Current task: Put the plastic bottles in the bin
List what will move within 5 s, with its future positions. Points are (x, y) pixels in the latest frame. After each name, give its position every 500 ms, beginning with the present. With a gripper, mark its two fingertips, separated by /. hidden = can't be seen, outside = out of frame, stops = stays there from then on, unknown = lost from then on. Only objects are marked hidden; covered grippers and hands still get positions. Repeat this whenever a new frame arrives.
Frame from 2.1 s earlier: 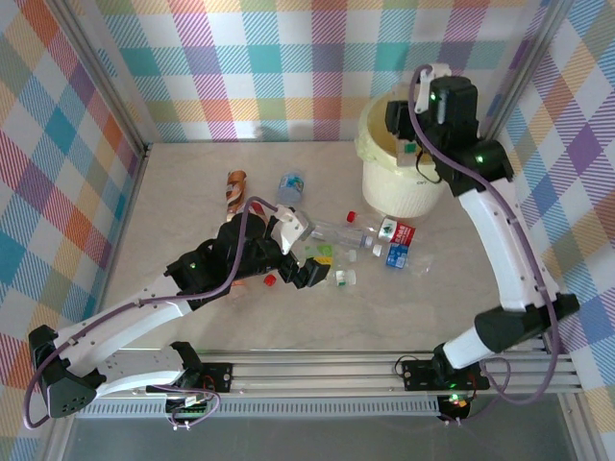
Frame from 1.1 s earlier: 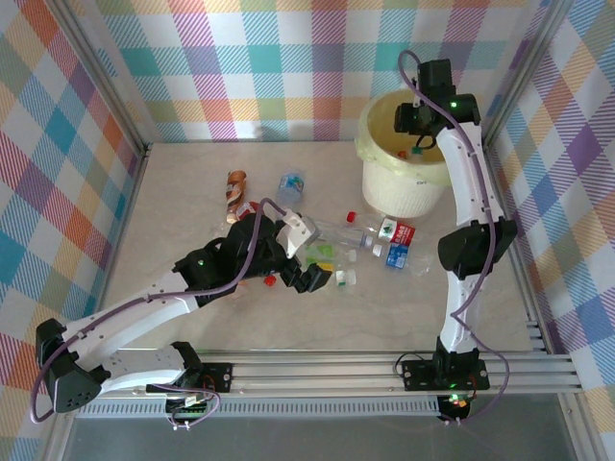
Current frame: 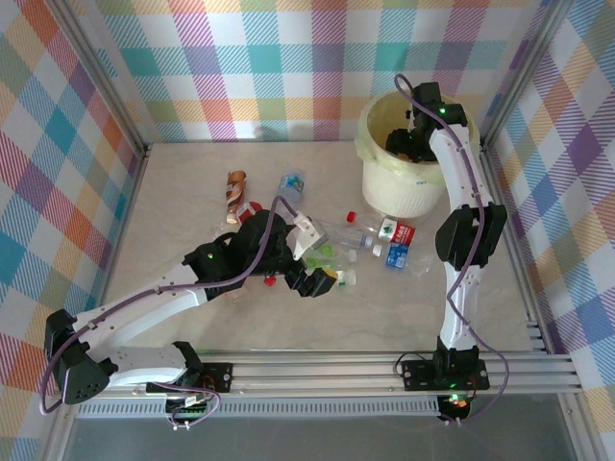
blue-label bottle with white cap: (403, 257) (403, 257) (403, 257) (403, 257) (403, 257) (402, 259) (398, 263) (393, 264) (390, 260) (387, 256) (382, 204)
robot's left gripper: (316, 242)/(335, 274) (316, 241)/(335, 274) (316, 241)/(335, 274) (317, 242)/(336, 275) (321, 246)/(337, 280) (323, 248)/(339, 282) (323, 250)/(339, 283) (323, 250)/(339, 283) (323, 249)/(339, 283) (319, 244)/(337, 276) (304, 227)/(328, 257)
robot's right gripper: (396, 149)/(421, 152) (400, 123)/(432, 128) (401, 142)/(433, 143) (394, 198)/(425, 198) (388, 233)/(418, 233) (386, 247)/(415, 246) (383, 261)/(413, 256) (378, 269)/(406, 264) (377, 271)/(399, 267) (376, 256)/(397, 253) (364, 213)/(385, 209)

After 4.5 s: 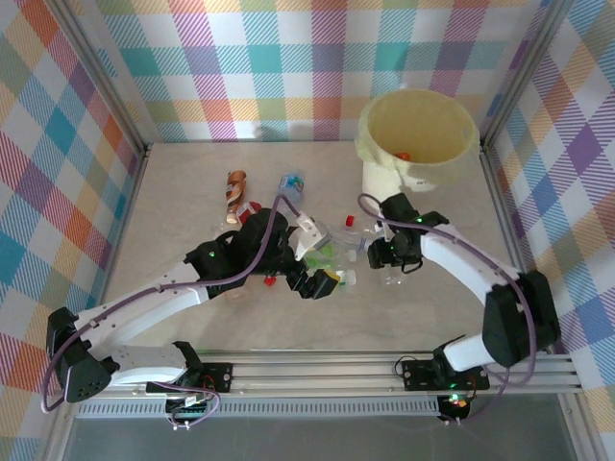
blue-label bottle with white cap: (387, 256) (382, 204) (376, 152) (397, 120) (410, 128) hidden hidden hidden hidden hidden hidden
robot's left gripper: (319, 245)/(338, 277) (306, 228)/(329, 258) (286, 215)/(314, 243) (282, 213)/(311, 240) (285, 216)/(314, 243) (289, 218)/(317, 246) (292, 222)/(319, 250) (293, 222)/(319, 251) (297, 216)/(324, 245) (286, 232)/(316, 250) (258, 270)/(287, 279)
robot's right gripper: (376, 257)/(397, 254) (365, 216)/(385, 212) (360, 151)/(382, 148) (386, 110)/(411, 111) (405, 129)/(427, 133) (392, 149)/(416, 153) (391, 136)/(420, 142) (401, 124)/(434, 127) (385, 195)/(414, 189) (348, 239)/(369, 229) (321, 269)/(338, 254)

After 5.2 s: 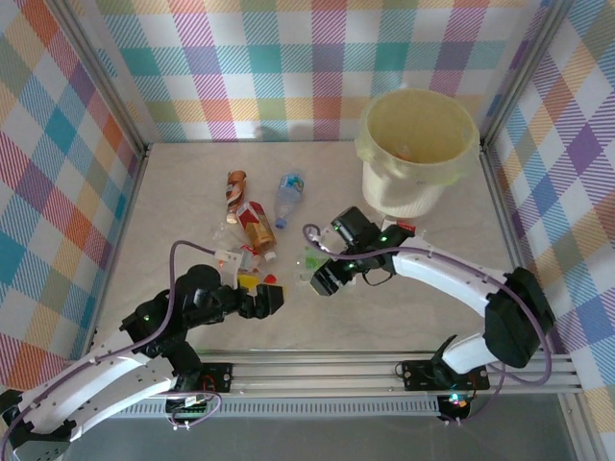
white-label bottle with green neck band: (326, 278) (326, 278) (323, 280) (319, 282) (316, 284) (313, 287) (314, 271) (322, 241) (341, 192) (360, 142) (384, 121)
robot's left gripper: (258, 278)/(284, 288) (258, 287)/(283, 299) (259, 286)/(284, 298) (261, 285)/(286, 297) (258, 283)/(282, 296) (257, 284)/(280, 297) (261, 275)/(282, 289) (278, 255)/(300, 271) (292, 227)/(314, 242) (307, 214)/(328, 230) (324, 201)/(347, 218)
robot's right gripper: (315, 280)/(332, 262) (308, 288)/(325, 265) (304, 285)/(320, 260) (300, 296)/(316, 270) (294, 292)/(309, 266) (297, 292)/(307, 273) (294, 273)/(306, 259) (296, 233)/(311, 222) (314, 178)/(333, 169) (344, 119)/(366, 113) (378, 87)/(402, 85)

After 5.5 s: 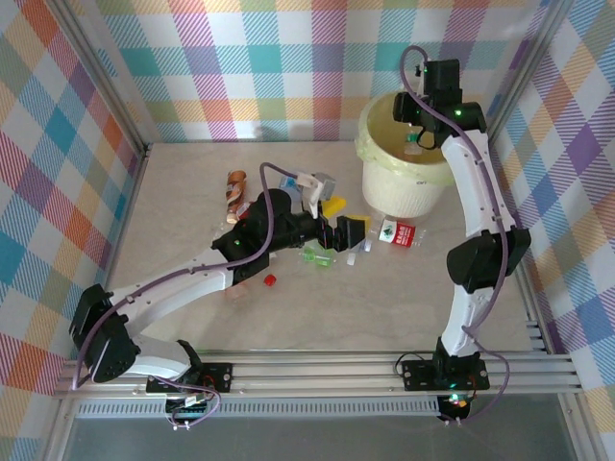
robot's left gripper: (346, 201)/(369, 220) (346, 207)/(369, 226) (343, 207)/(367, 229) (329, 209)/(353, 235) (313, 227)/(335, 257) (309, 237)/(330, 267) (306, 242)/(327, 270) stops
robot's right gripper: (406, 100)/(429, 102) (404, 123)/(428, 127) (401, 122)/(429, 126) (402, 128)/(433, 128) (369, 191)/(397, 180) (369, 224)/(396, 215) (367, 230)/(393, 221) (371, 229)/(400, 221) (376, 230)/(405, 221) (376, 234)/(402, 227) (378, 231)/(406, 223)

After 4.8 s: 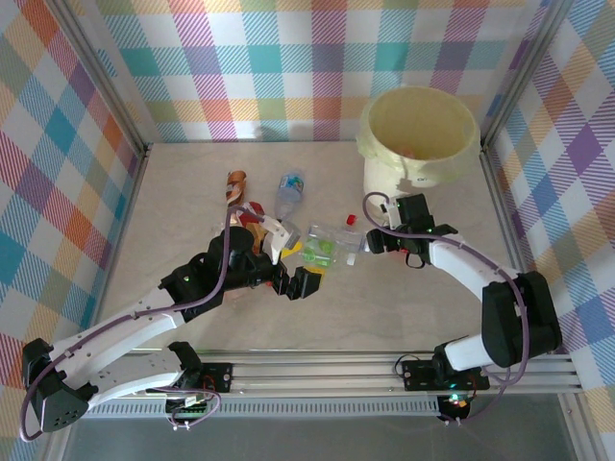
red-label bottle with red cap: (387, 236) (384, 235) (380, 237) (378, 234) (369, 209) (365, 150) (394, 98) (420, 112) (426, 129) (424, 150) (423, 151)
robot's left gripper: (302, 245)/(324, 272) (302, 245)/(324, 272) (303, 245)/(324, 272) (302, 246)/(324, 272) (299, 233)/(324, 256) (299, 219)/(323, 240) (299, 197)/(324, 220) (311, 205)/(335, 231) (317, 222)/(339, 249) (312, 224)/(334, 252) (288, 239)/(312, 269)
robot's right gripper: (376, 234)/(403, 227) (379, 235)/(406, 227) (377, 246)/(400, 238) (377, 246)/(394, 240) (365, 223)/(383, 215) (352, 162)/(372, 156) (391, 102)/(414, 101) (413, 125)/(435, 126) (416, 138)/(441, 140) (414, 131)/(442, 134) (382, 157)/(411, 153)

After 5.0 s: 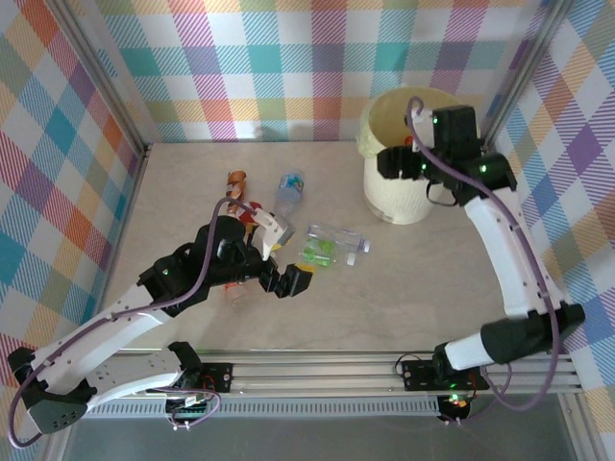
lime-green-label bottle: (326, 254) (326, 254) (326, 254) (326, 254) (326, 255) (324, 258) (321, 260) (319, 243) (317, 215) (338, 167) (383, 114)
robot's left gripper: (290, 239)/(313, 269) (258, 240)/(287, 267) (253, 246)/(282, 272) (254, 252)/(283, 277) (256, 250)/(285, 275) (257, 250)/(286, 275) (257, 250)/(286, 275) (263, 247)/(291, 270) (274, 234)/(303, 253) (297, 235)/(321, 258) (302, 236)/(325, 257)
robot's right gripper: (385, 154)/(414, 150) (339, 221)/(359, 208) (314, 254)/(331, 237) (308, 254)/(325, 236) (307, 257)/(323, 238) (307, 264)/(322, 245) (307, 264)/(317, 249) (302, 244)/(314, 231) (307, 217)/(321, 205) (330, 158)/(349, 150) (377, 89)/(403, 88)

